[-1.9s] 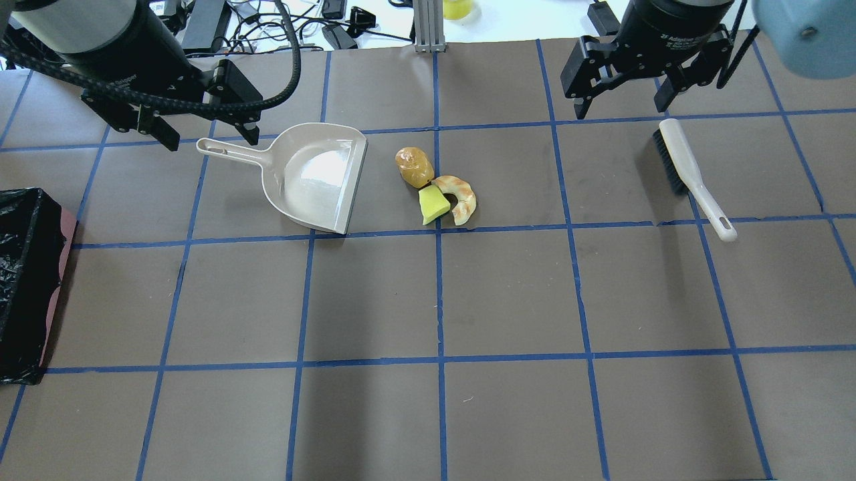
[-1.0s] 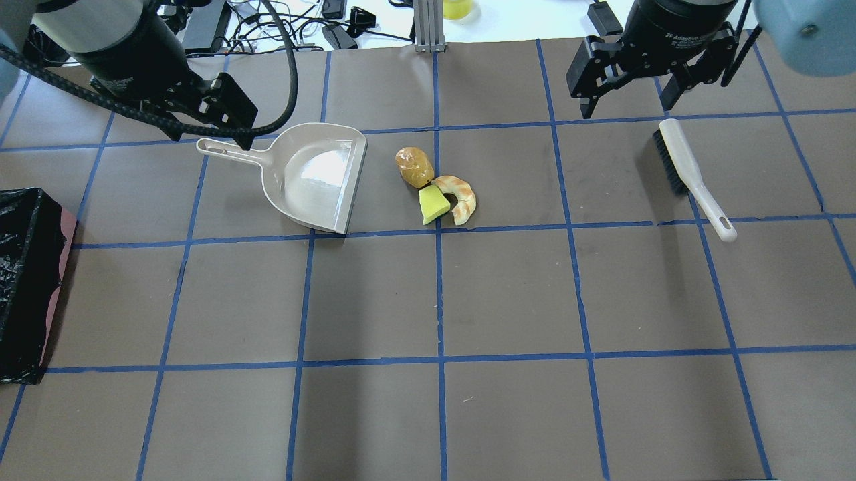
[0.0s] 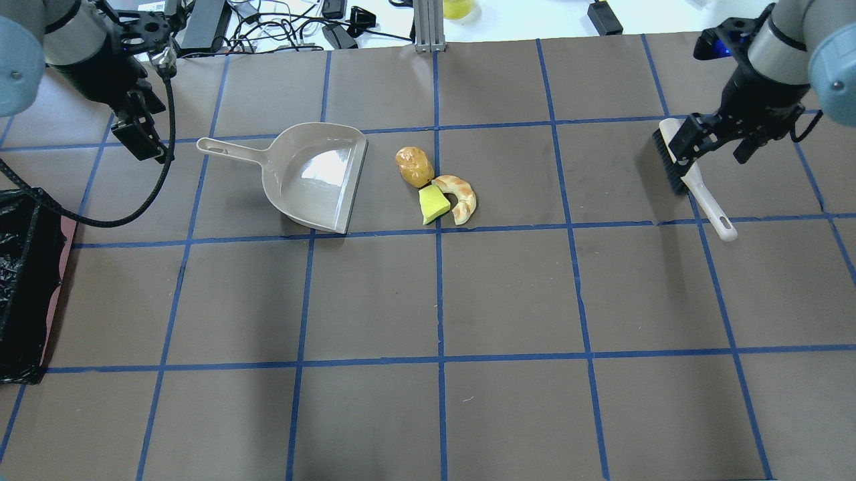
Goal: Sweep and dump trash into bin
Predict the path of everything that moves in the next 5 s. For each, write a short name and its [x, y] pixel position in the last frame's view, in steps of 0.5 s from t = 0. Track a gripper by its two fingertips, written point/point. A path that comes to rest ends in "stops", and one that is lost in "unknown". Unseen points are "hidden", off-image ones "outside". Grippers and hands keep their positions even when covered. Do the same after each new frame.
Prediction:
white hand brush with black bristles: [687, 171] [687, 171] [687, 171] [687, 171] [684, 172] [686, 167] [654, 164] [599, 183] [521, 218] [481, 235] [447, 217]
robot's left gripper: [163, 117]/[170, 161] [190, 121]/[177, 163] [216, 129]/[204, 168] [224, 137]/[214, 173] [229, 144]/[220, 174] [231, 152]/[228, 166] [234, 153]/[231, 166] [236, 153]/[233, 166] [240, 154]/[237, 167] stops
robot's right gripper: [680, 174]/[736, 163] [697, 213]/[745, 200] [693, 225]/[738, 212] [702, 230]/[733, 222] [712, 229]/[725, 226] [714, 224]/[728, 222] [672, 225]/[688, 223] [576, 247]/[593, 248] [499, 281]/[515, 285] [461, 293]/[476, 298] [435, 273]/[449, 277]

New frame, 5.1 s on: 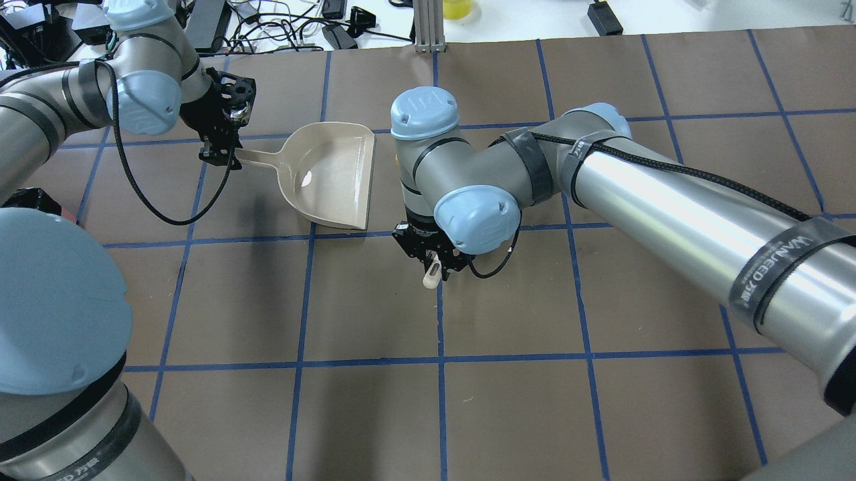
white hand brush with black bristles: [441, 214] [426, 206] [407, 195] [387, 193] [358, 197] [317, 206] [326, 190] [388, 147] [414, 134] [433, 104] [414, 109]
orange-brown bread roll: hidden [405, 163] hidden hidden hidden hidden [370, 132] stops
yellow sponge piece: hidden hidden hidden hidden [341, 196] hidden hidden [322, 200] stops
robot's right gripper: [432, 272]/[446, 277] [423, 265]/[437, 269] [405, 253]/[419, 256] [377, 251]/[391, 254] [315, 259]/[330, 261] [284, 270]/[300, 272] [314, 263]/[330, 265] [381, 217]/[397, 217] [440, 186]/[455, 184] [449, 160]/[462, 157] [422, 167]/[435, 164]

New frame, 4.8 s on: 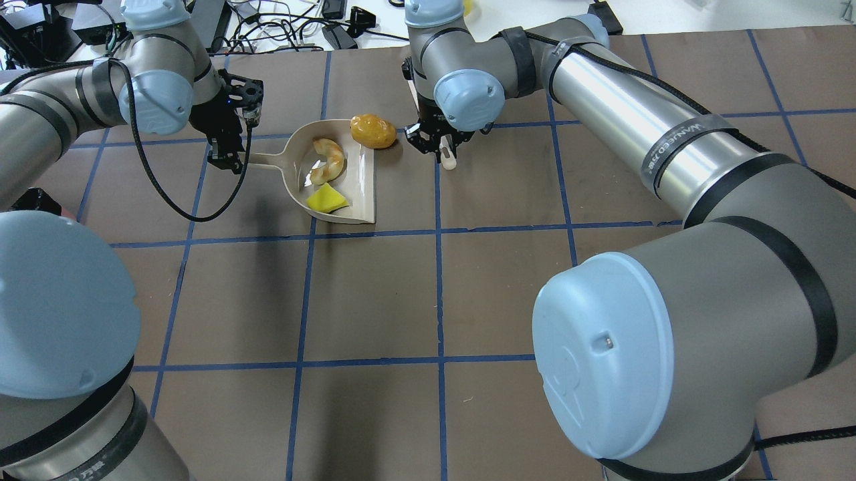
beige dustpan: [324, 170] [324, 170] [324, 170] [324, 170] [325, 167] [321, 163] [294, 159] [206, 176] [88, 200] [9, 234] [1, 237]
white hand brush with black bristles: [427, 103] [393, 120] [368, 136] [367, 135] [436, 121] [535, 119] [621, 134] [673, 143] [685, 154] [687, 162] [687, 165]
orange-brown bread roll: [373, 131] [357, 134] [347, 137] [346, 139] [346, 139] [342, 137] [316, 132] [234, 146] [122, 167] [31, 198] hidden
yellow sponge piece: [326, 199] [327, 199] [328, 199] [329, 199] [329, 196] [323, 191] [293, 188] [197, 207] [78, 231] hidden hidden
curved croissant: [328, 160] [327, 163] [322, 166] [318, 168] [318, 166] [314, 161] [286, 159] [202, 172] [89, 193] [1, 227] hidden
robot's left gripper: [243, 162]/[242, 175] [244, 163]/[242, 175] [244, 163]/[243, 175] [246, 163]/[244, 175] [246, 161]/[244, 174] [242, 156]/[240, 169] [195, 154]/[191, 167] [100, 163]/[92, 178] outside outside outside
robot's right gripper: [439, 160]/[452, 156] [397, 181]/[410, 179] [368, 199]/[382, 199] [358, 203]/[372, 203] [429, 173]/[444, 173] [539, 172]/[554, 172] [666, 192]/[682, 191] [698, 198]/[714, 197] [704, 209]/[719, 208] [703, 218]/[718, 217] [702, 221]/[717, 221]

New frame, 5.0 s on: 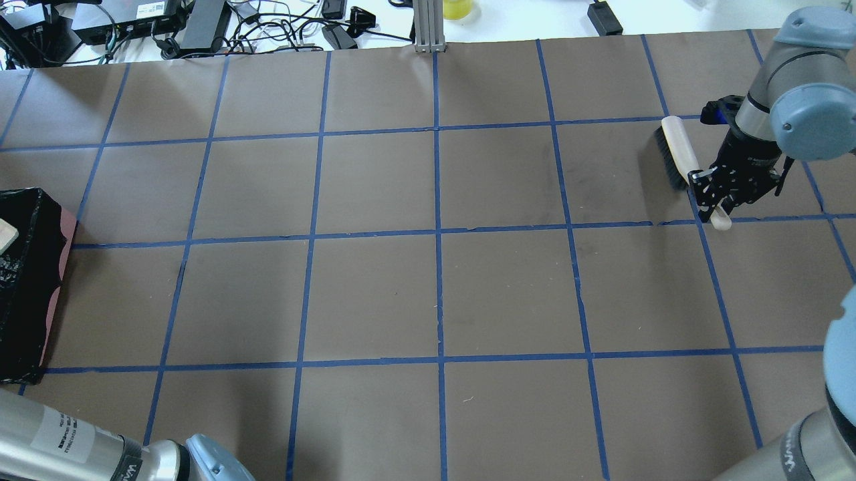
beige dustpan: [1, 237] hidden hidden hidden hidden hidden hidden hidden [44, 151] [172, 119] [249, 123]
robot's left gripper: outside outside outside outside outside outside outside outside outside [87, 67]/[78, 84] [178, 100]/[173, 115]
robot's right gripper: [702, 221]/[718, 220] [700, 225]/[715, 224] [697, 227]/[714, 227] [700, 223]/[732, 222] [713, 187]/[770, 185] [712, 134]/[783, 132] [624, 112]/[703, 112] [609, 114]/[687, 110] [601, 104]/[676, 97] stops

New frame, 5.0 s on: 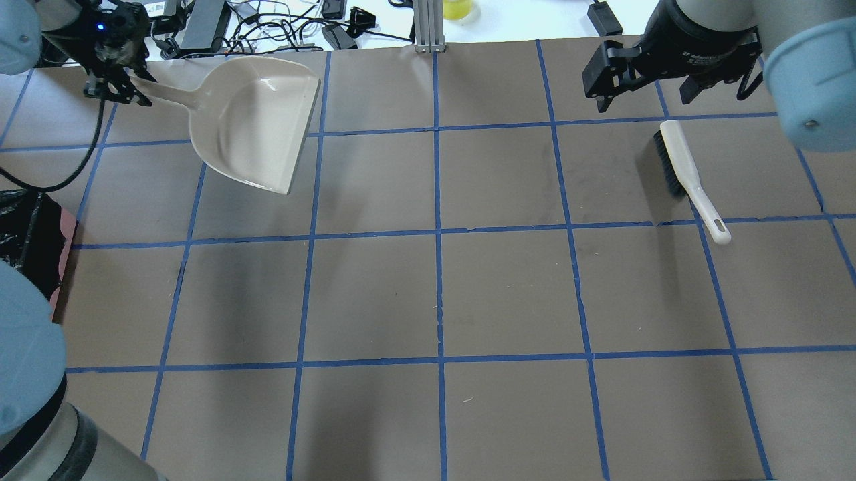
beige dustpan: [245, 120] [290, 146] [299, 156] [305, 164] stops
robot's left gripper: [172, 97]/[167, 112] [210, 134]/[207, 147] [226, 150]/[224, 163] [230, 157]/[228, 170] [229, 160]/[226, 173] [229, 141]/[225, 168] [245, 112]/[247, 142] [231, 126]/[247, 157] [186, 145]/[240, 169] [172, 130]/[238, 142] [173, 141]/[241, 150]

